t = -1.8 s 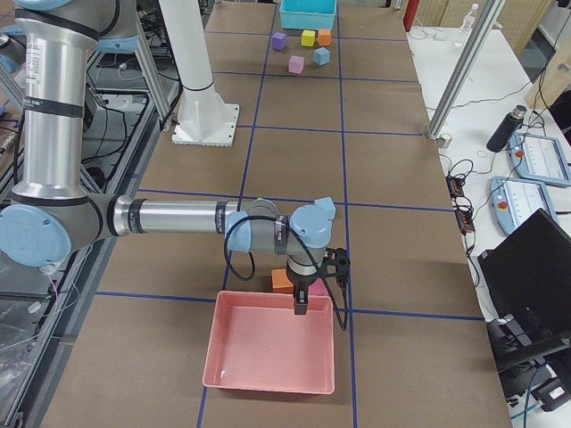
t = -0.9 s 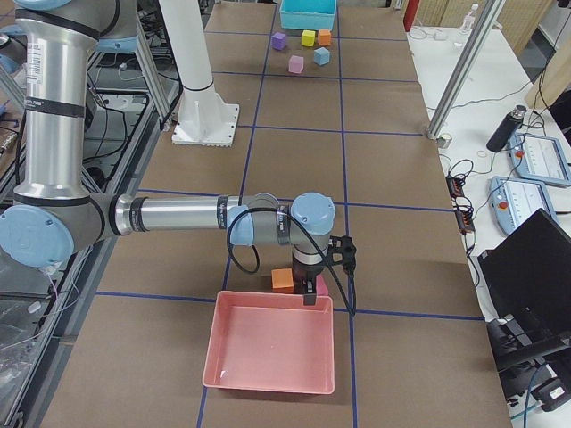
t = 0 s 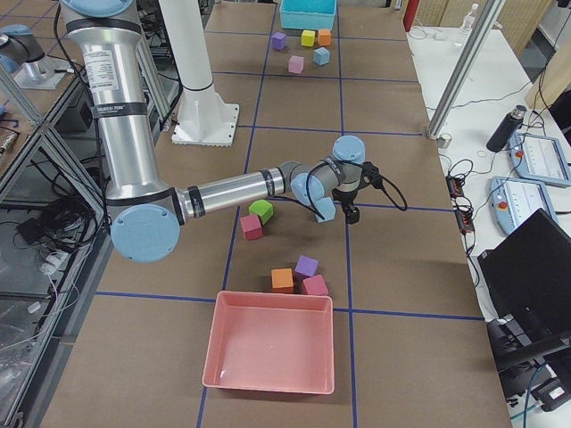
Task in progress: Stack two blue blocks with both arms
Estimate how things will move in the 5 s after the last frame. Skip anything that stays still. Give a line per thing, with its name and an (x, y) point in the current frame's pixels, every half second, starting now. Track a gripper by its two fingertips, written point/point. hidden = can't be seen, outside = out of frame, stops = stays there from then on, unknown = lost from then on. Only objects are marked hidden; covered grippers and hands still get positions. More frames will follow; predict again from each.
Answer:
light blue block: (324, 210) (324, 210) (324, 209) (324, 208) (324, 198) (322, 157) (319, 129) (314, 127) (309, 125) stops
robot's right gripper: (337, 202)/(349, 223) (329, 193)/(339, 213) (323, 194)/(332, 213) (318, 203)/(326, 221) (321, 197)/(326, 208) (324, 151)/(326, 161) (313, 123)/(312, 131) (303, 118)/(303, 126) (305, 121)/(305, 130) (316, 103)/(316, 117) (342, 110)/(347, 125)

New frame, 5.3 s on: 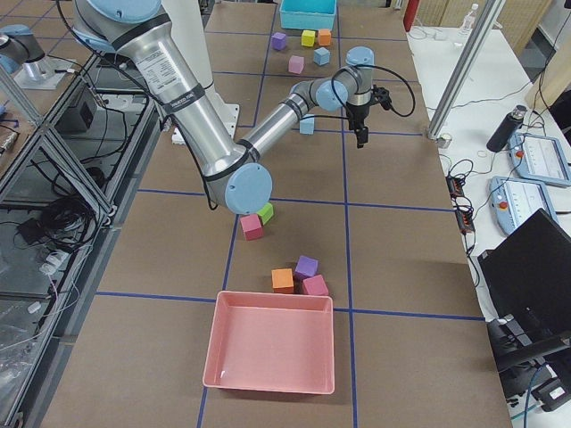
light blue block: (321, 56) (321, 56) (321, 56) (321, 56) (321, 56) (321, 56) (322, 56) (323, 56) (324, 60) (324, 69) (320, 84)
robot's left gripper: outside (337, 12)/(338, 18) (327, 33)/(328, 42) (320, 37)/(324, 46) (317, 43)/(324, 51) (315, 51)/(322, 59) (316, 54)/(322, 62) (317, 59)/(320, 64) (324, 59)/(327, 63) (320, 72)/(322, 77) (316, 94)/(316, 101)
robot's right gripper: (352, 132)/(360, 149) (364, 179)/(374, 199) (352, 228)/(362, 253) (343, 240)/(351, 266) (341, 242)/(348, 268) (341, 242)/(348, 269) (341, 242)/(348, 269) (340, 243)/(347, 270) (340, 244)/(347, 270) (338, 246)/(345, 272) (336, 248)/(342, 275)

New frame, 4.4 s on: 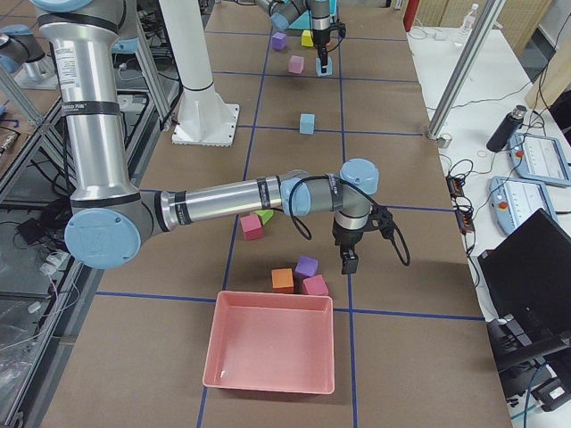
light blue block: (324, 67) (321, 82) (317, 98) (314, 109) (309, 111) (306, 112) stops
robot's left gripper: (321, 69)/(323, 74) (316, 92)/(317, 98) (316, 106)/(315, 113) (312, 109)/(311, 117) (307, 111)/(305, 119) (306, 112)/(304, 119) (304, 113)/(303, 120) (304, 112)/(303, 121) (305, 102)/(303, 114) (310, 74)/(308, 84) (329, 41)/(323, 50)
robot's right gripper: (339, 246)/(345, 272) (336, 248)/(342, 275) (336, 249)/(342, 275) (335, 249)/(341, 276) (335, 250)/(341, 276) (334, 250)/(340, 277) (334, 250)/(340, 277) (334, 250)/(340, 277) (334, 250)/(340, 277) (331, 251)/(336, 278) (323, 261)/(327, 289)

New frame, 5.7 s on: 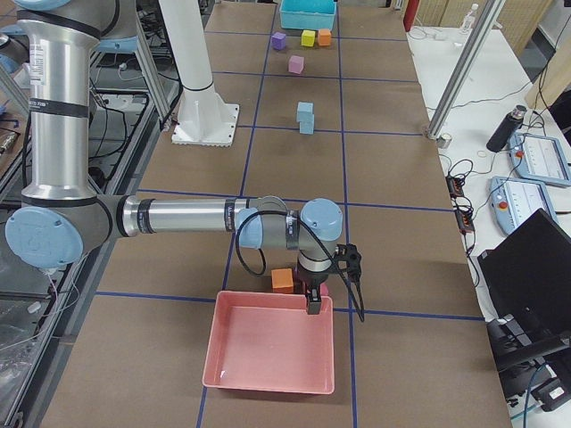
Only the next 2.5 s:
robot's left gripper: outside/(334, 3) outside outside stops

